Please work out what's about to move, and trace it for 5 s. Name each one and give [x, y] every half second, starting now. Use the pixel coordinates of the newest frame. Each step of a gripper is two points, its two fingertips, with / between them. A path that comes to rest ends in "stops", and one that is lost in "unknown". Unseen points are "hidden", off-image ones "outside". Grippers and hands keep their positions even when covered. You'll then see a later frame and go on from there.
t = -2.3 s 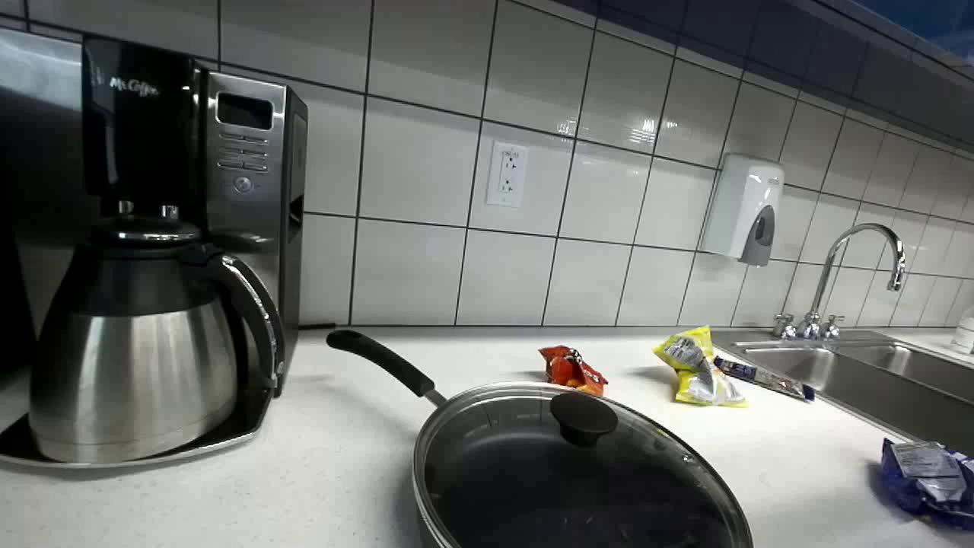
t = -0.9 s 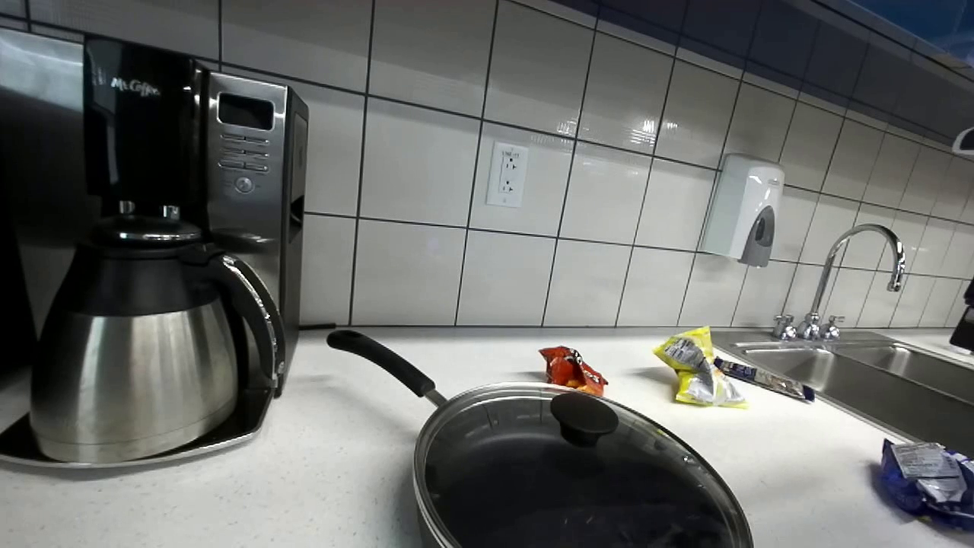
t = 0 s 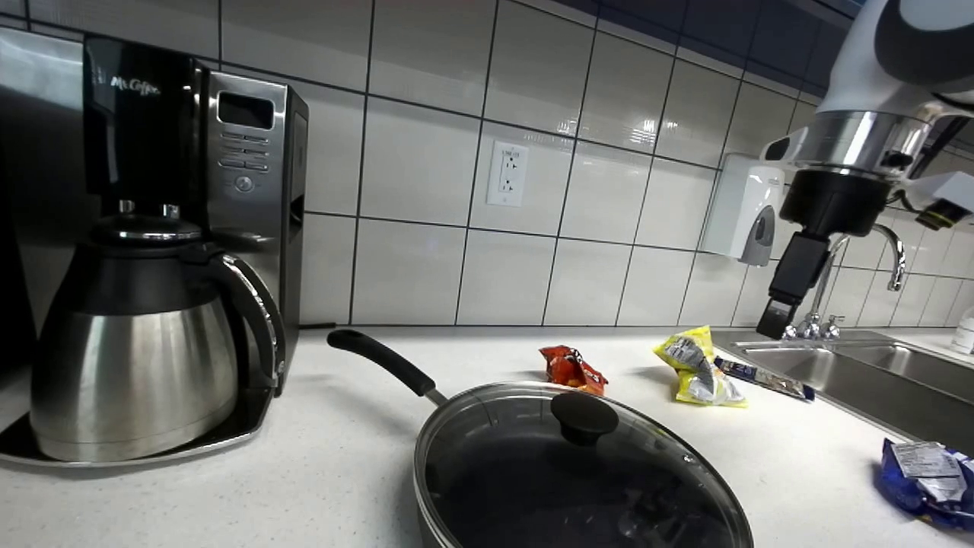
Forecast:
gripper: [778, 323]/[773, 337] [706, 319]/[701, 333] [666, 319]/[658, 333] [658, 321]/[647, 334] [649, 322]/[640, 336] [609, 319]/[599, 335] [581, 336]/[565, 355] [576, 354]/[558, 376] [585, 380]/[566, 407] [590, 392]/[570, 420] [595, 397]/[576, 426]

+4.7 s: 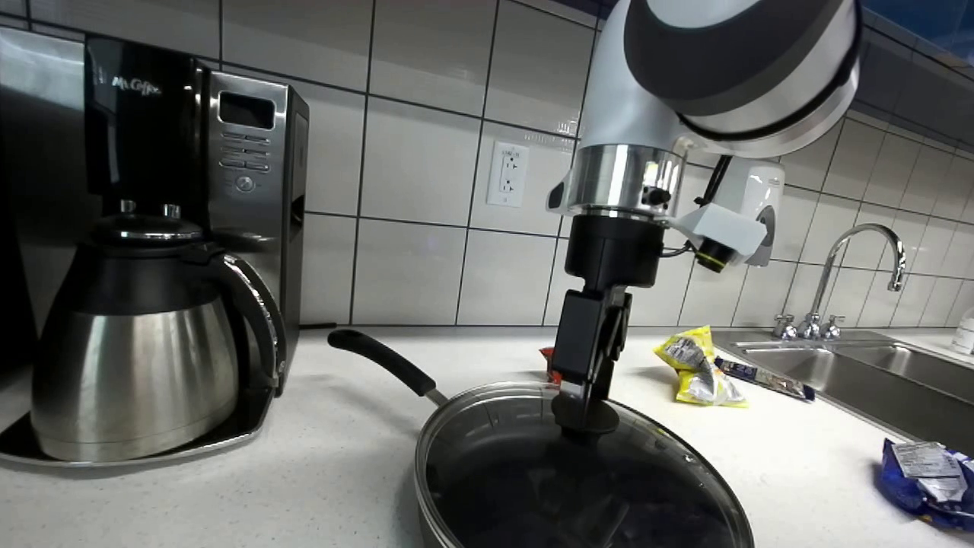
glass pan lid with black knob: [581, 478] [581, 478] [581, 478] [581, 478] [581, 478] [583, 475] [585, 468] [599, 451] [649, 452] [664, 448] [684, 444]
gripper: [592, 395]/[572, 423] [603, 399]/[585, 431] [599, 396]/[582, 432] [594, 402]/[576, 439] [588, 414]/[576, 441] [588, 414]/[576, 441] [587, 395]/[577, 422] [596, 374]/[587, 398] [647, 380]/[641, 405] [668, 384]/[659, 406] [666, 375]/[653, 391]

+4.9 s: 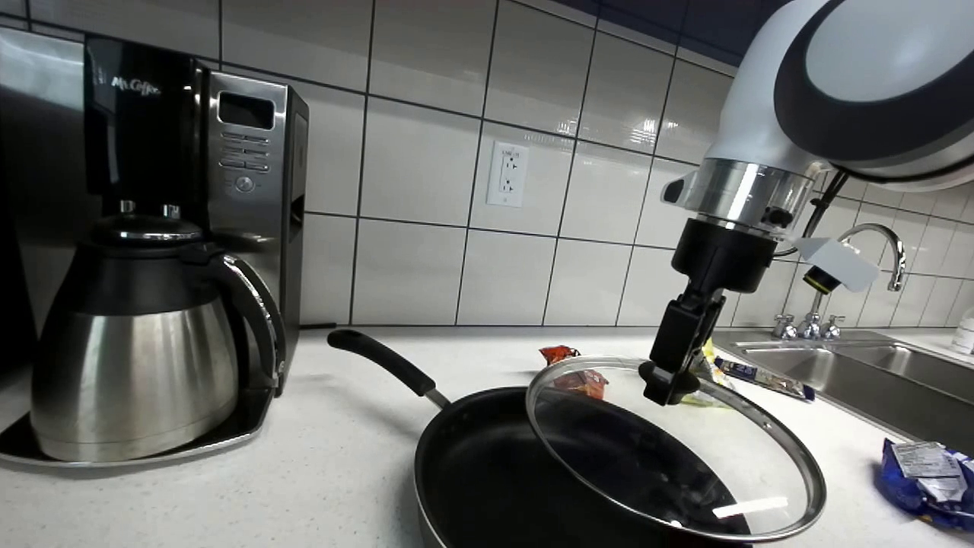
glass pan lid with black knob: [676, 446] [706, 438] [736, 430] [767, 424] [819, 433] [827, 440] [828, 448] [819, 454] [799, 458] [784, 465] [772, 473]
gripper: [668, 381]/[655, 398] [664, 350]/[652, 364] [693, 343]/[681, 356] [758, 362]/[748, 376] [810, 374]/[799, 385] [832, 378]/[820, 389] [826, 393]/[812, 403] [811, 403]/[796, 412] [794, 409]/[778, 416] [781, 418]/[765, 425] [770, 427]/[754, 435]

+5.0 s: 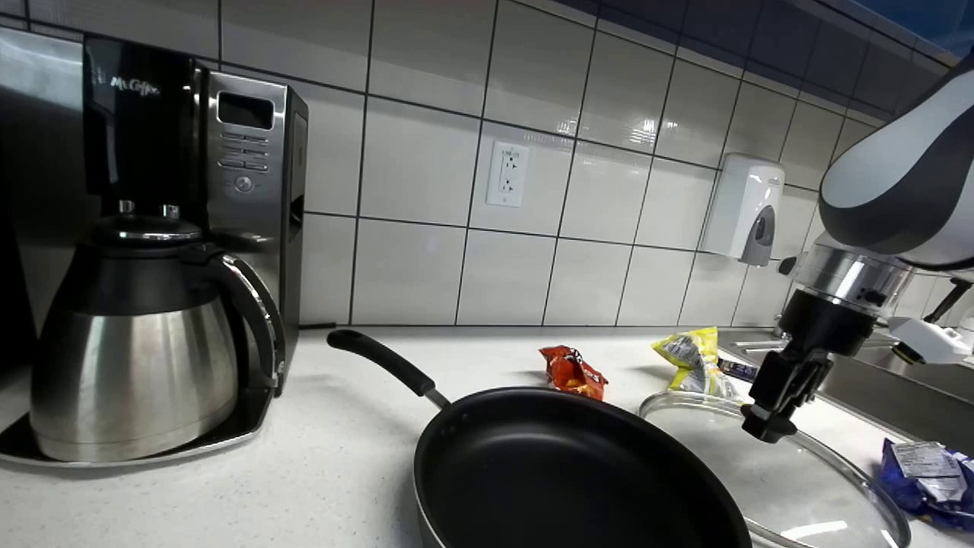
gripper: [770, 427]/[754, 435] [770, 428]/[754, 435] [768, 414]/[745, 422] [770, 390]/[745, 398] [808, 377]/[784, 383] [863, 381]/[837, 391] [865, 372]/[839, 384] [888, 383]/[859, 394] [937, 412]/[897, 421] outside/[947, 453] outside/[958, 452]

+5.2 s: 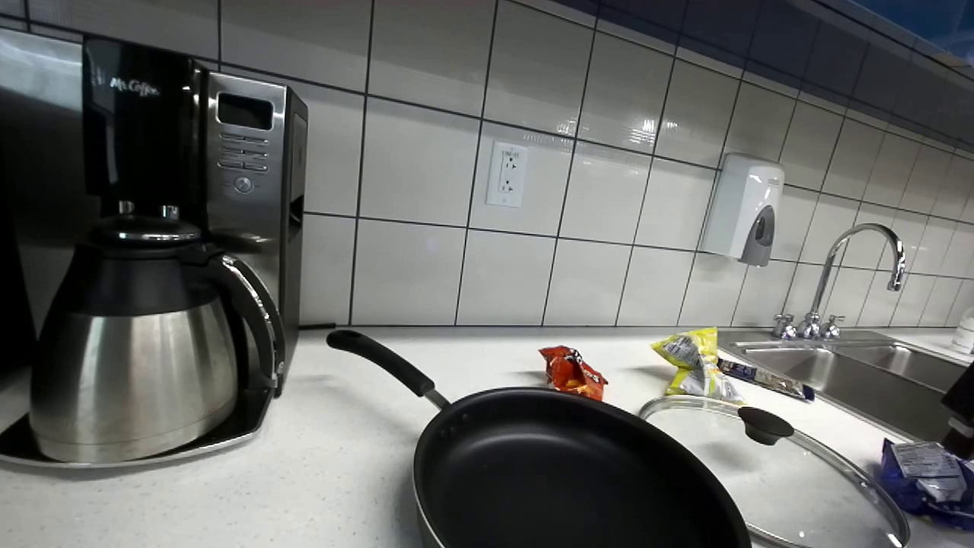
blue snack bag: [933, 483] [933, 483] [933, 483] [933, 483] [931, 482] [927, 477] [924, 467] [891, 422] [846, 369] [773, 356] [695, 350]
gripper: outside/[960, 455] outside/[958, 474] outside/[947, 474] outside/[938, 470] outside/[946, 483] [960, 487]/[959, 487] [954, 474]/[953, 473] [926, 419]/[925, 419] [871, 365]/[871, 365] [797, 337]/[797, 337] [716, 337]/[715, 337]

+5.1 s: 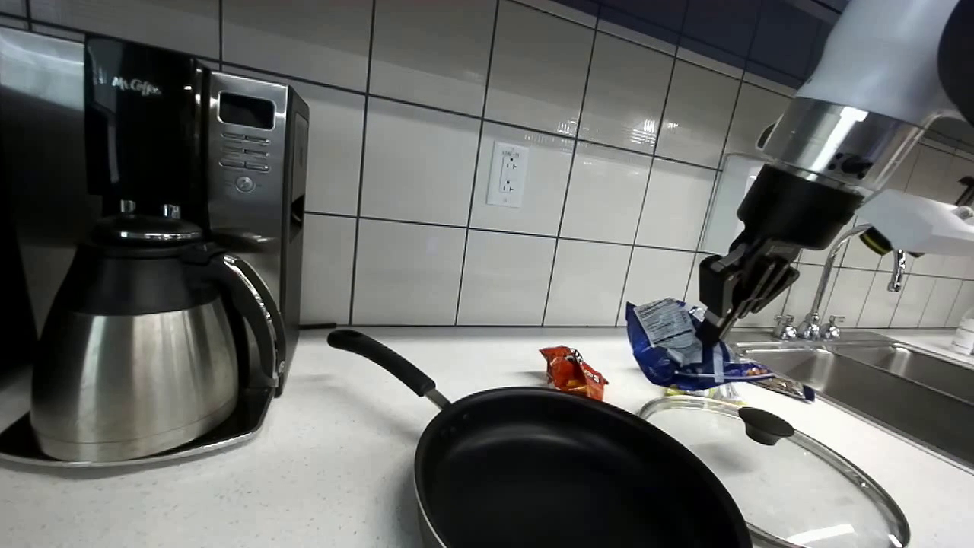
blue snack bag: [685, 349] [608, 371] [549, 396] [516, 428] [517, 446] [518, 463] [520, 473] stops
gripper: [705, 340]/[704, 340] [629, 359]/[629, 359] [569, 382]/[569, 382] [531, 419]/[531, 419] [519, 456]/[518, 456] [532, 466]/[532, 467] [539, 462]/[534, 467] [546, 421]/[523, 441] [573, 356]/[544, 370] [614, 341]/[586, 355] [633, 347]/[598, 361]

